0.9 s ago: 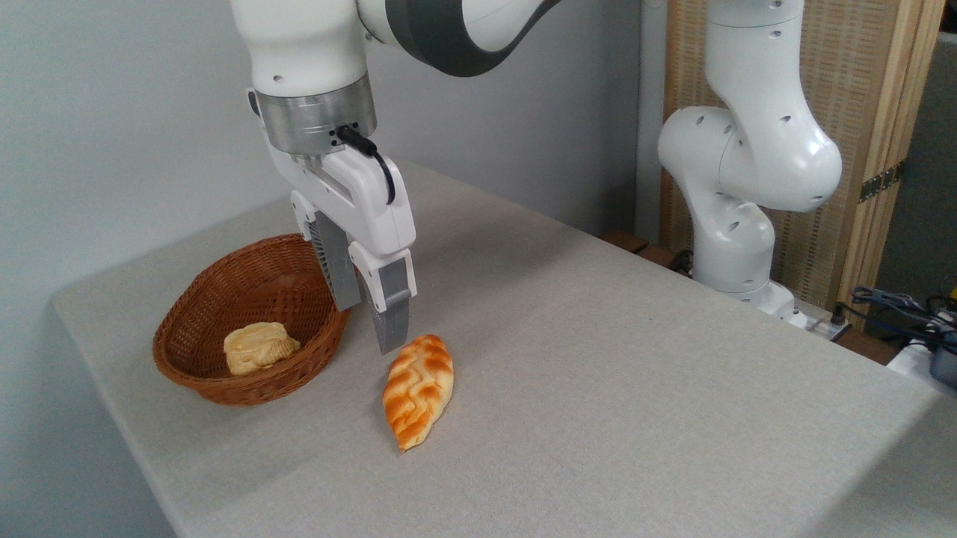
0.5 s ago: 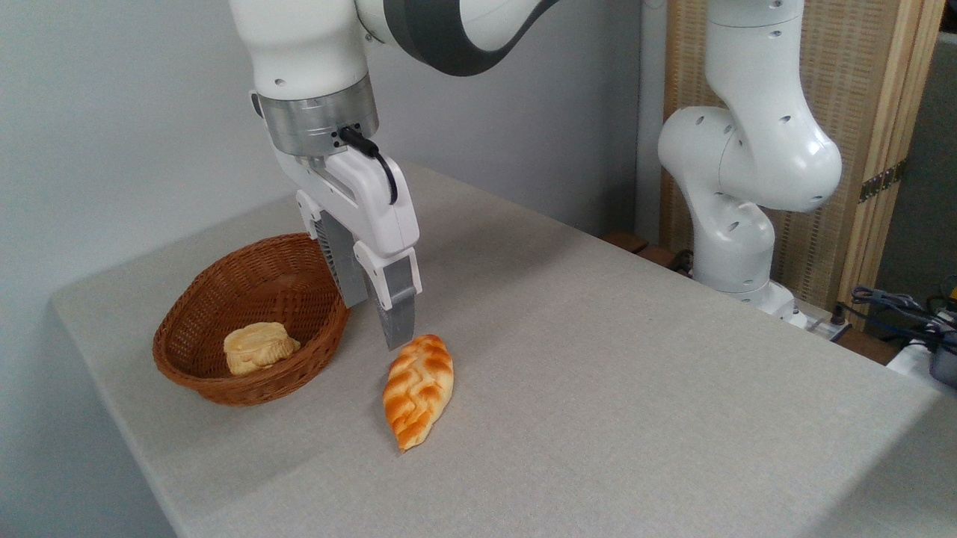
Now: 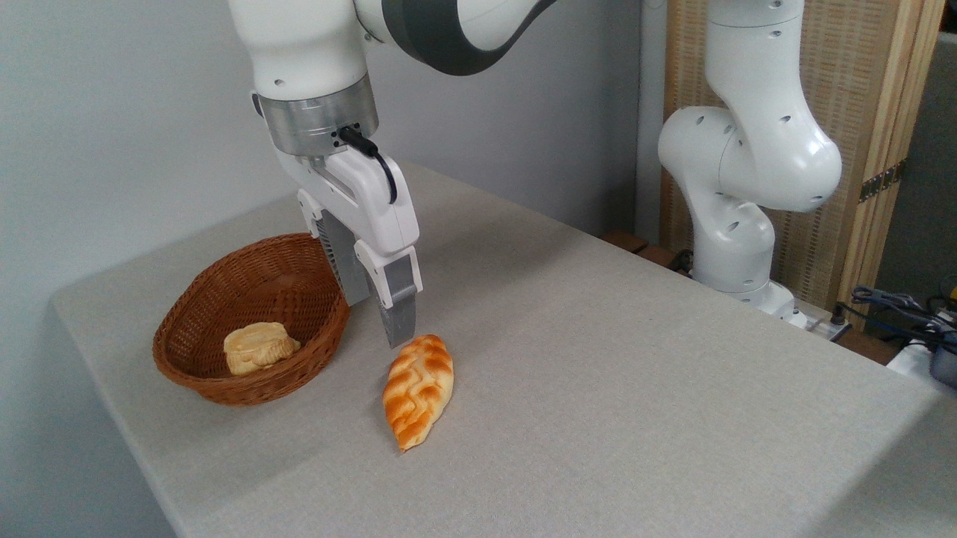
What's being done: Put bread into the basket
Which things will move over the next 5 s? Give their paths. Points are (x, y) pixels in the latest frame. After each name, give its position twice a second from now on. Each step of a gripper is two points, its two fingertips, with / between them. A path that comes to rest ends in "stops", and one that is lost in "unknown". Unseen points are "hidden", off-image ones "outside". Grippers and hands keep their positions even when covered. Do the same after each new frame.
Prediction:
braided golden bread loaf: (417, 390) (417, 390) (416, 390) (414, 389) (412, 389) (410, 389) (398, 375) (340, 300) (285, 271) (265, 291) (268, 307)
white two-finger gripper: (357, 302)/(401, 344) (385, 326)/(428, 366) (397, 348)/(444, 383) (388, 365)/(445, 391) (381, 381)/(445, 399) (383, 382)/(440, 399) (378, 364)/(419, 380) (323, 288)/(361, 307) (268, 257)/(305, 279) (247, 276)/(284, 299) (242, 292)/(288, 314)

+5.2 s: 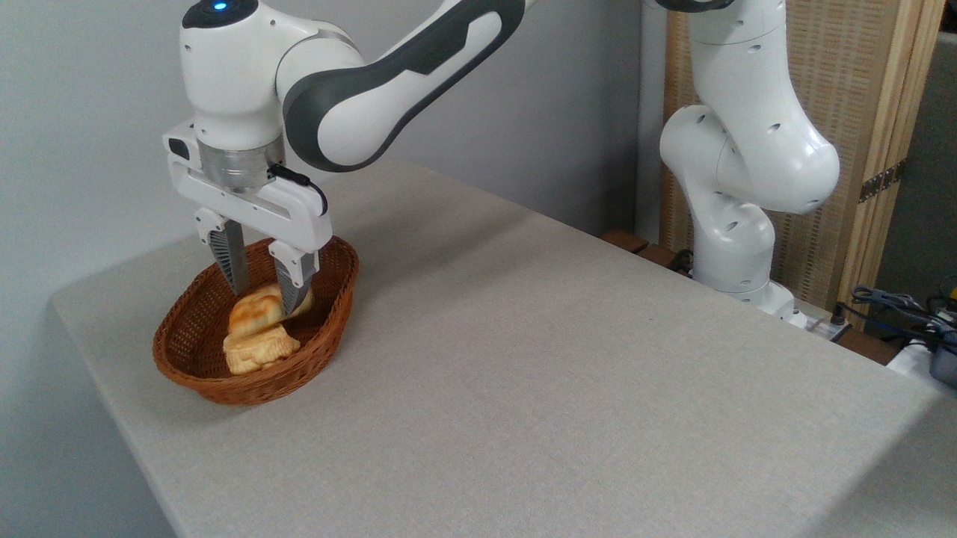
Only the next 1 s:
white two-finger gripper: (239, 294)/(290, 315) (229, 291)/(287, 317) (301, 311)/(349, 341)

